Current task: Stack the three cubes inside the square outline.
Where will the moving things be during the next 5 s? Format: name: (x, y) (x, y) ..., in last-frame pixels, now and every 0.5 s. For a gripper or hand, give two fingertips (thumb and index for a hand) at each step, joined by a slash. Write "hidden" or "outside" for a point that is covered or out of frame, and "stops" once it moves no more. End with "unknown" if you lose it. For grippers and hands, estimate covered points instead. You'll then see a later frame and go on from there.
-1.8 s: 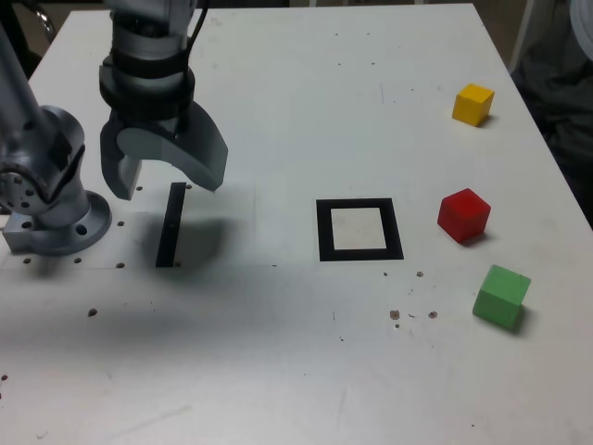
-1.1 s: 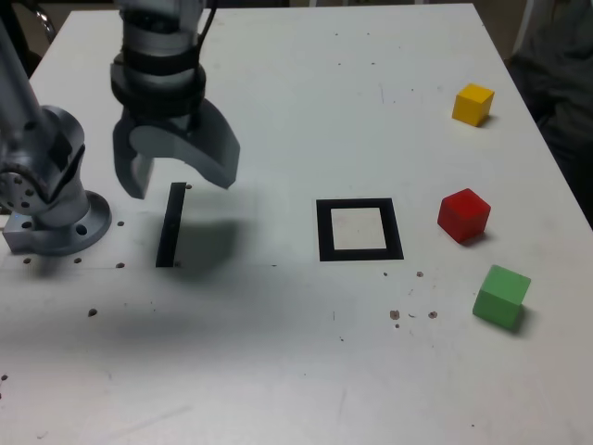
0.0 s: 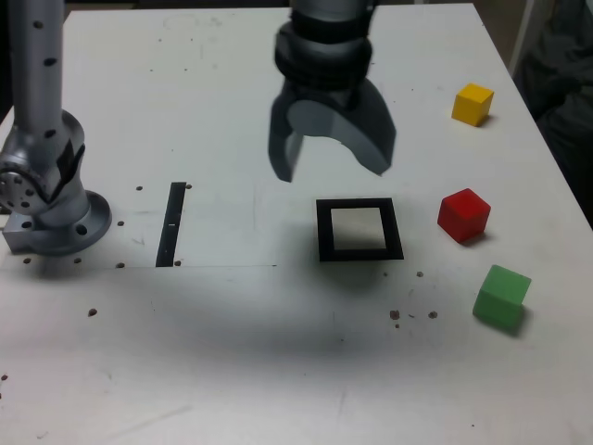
red cube: (464, 215) (464, 215) (464, 215) (464, 215) (464, 215) (464, 215) (461, 215) (454, 212) (437, 200) (405, 175) (376, 171)
human hand: outside outside outside outside (498, 37)/(459, 29) (506, 38)/(463, 29) (510, 38)/(464, 29) stops
gripper: (381, 191)/(296, 168) (458, 202)/(372, 175) (507, 209)/(422, 179) (507, 215)/(435, 169) (497, 235)/(434, 183) (489, 256)/(432, 205) (459, 232)/(436, 211) (456, 228)/(438, 211) (456, 227)/(438, 210) (444, 197)/(421, 184) (381, 183)/(356, 177)

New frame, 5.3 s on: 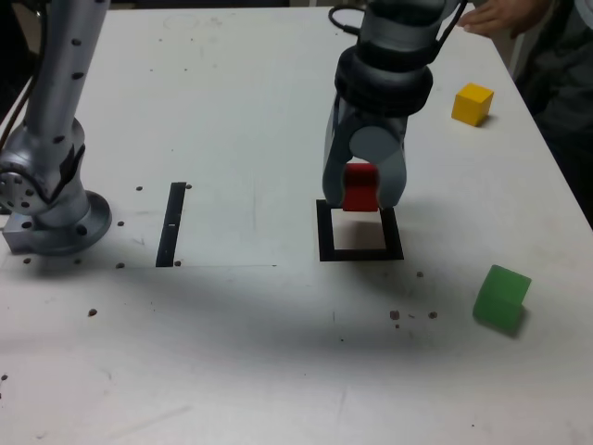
red cube: (361, 187) (354, 204) (356, 213) (357, 218) stops
human hand: (512, 37)/(465, 29) (509, 32)/(465, 29) (512, 37)/(465, 29) (513, 39)/(465, 29) (510, 38)/(464, 29) (512, 35)/(465, 29) (508, 37)/(466, 28) (503, 39)/(465, 28) (500, 39)/(464, 28) (497, 39)/(463, 28) outside
gripper: (372, 200)/(347, 196) (364, 217)/(339, 212) (409, 233)/(338, 220) (408, 228)/(330, 212) (428, 169)/(349, 152) (466, 146)/(390, 130) (505, 125)/(432, 113) (520, 112)/(450, 101) (520, 125)/(459, 99) (493, 128)/(452, 109) (479, 127)/(458, 116)

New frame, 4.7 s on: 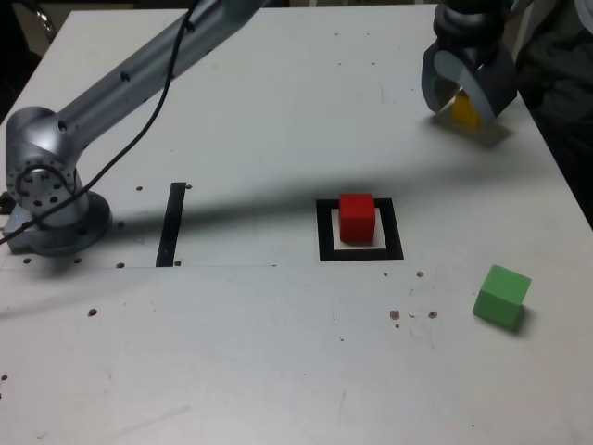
yellow cube: (473, 105) (473, 105) (466, 103) (421, 103) (376, 103) (351, 131) (353, 163) (358, 180) (360, 188) stops
gripper: (480, 124)/(456, 113) (479, 127)/(458, 116) (480, 128)/(459, 118) (464, 118)/(441, 107) (398, 121)/(370, 113) (362, 157)/(331, 153) (376, 185)/(343, 184) (379, 206)/(347, 203) (427, 211)/(339, 203) (420, 202)/(333, 195) (456, 159)/(360, 151)

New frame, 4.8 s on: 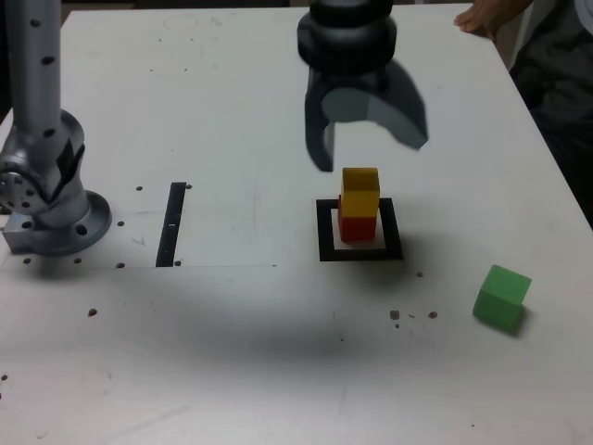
green cube: (501, 297) (501, 297) (501, 297) (501, 297) (501, 297) (501, 297) (498, 297) (482, 246) (439, 188) (383, 148) (361, 140)
gripper: (423, 161)/(334, 157) (500, 189)/(399, 174) (553, 274)/(448, 244) (569, 327)/(470, 289) (516, 310)/(485, 298) (515, 312)/(487, 300) (514, 314)/(486, 302) (511, 280)/(482, 269) (451, 172)/(422, 166) (383, 140)/(355, 136) (372, 151)/(345, 148)

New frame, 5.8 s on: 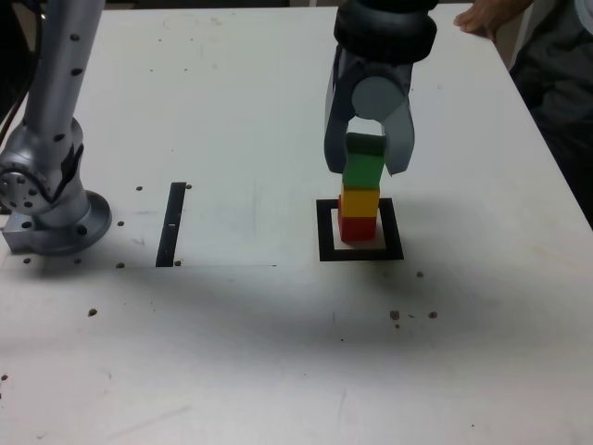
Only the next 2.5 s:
gripper: (422, 176)/(345, 163) (429, 179)/(341, 164) (429, 143)/(336, 133) (367, 103)/(274, 95) (294, 143)/(207, 124) (247, 197)/(165, 179)

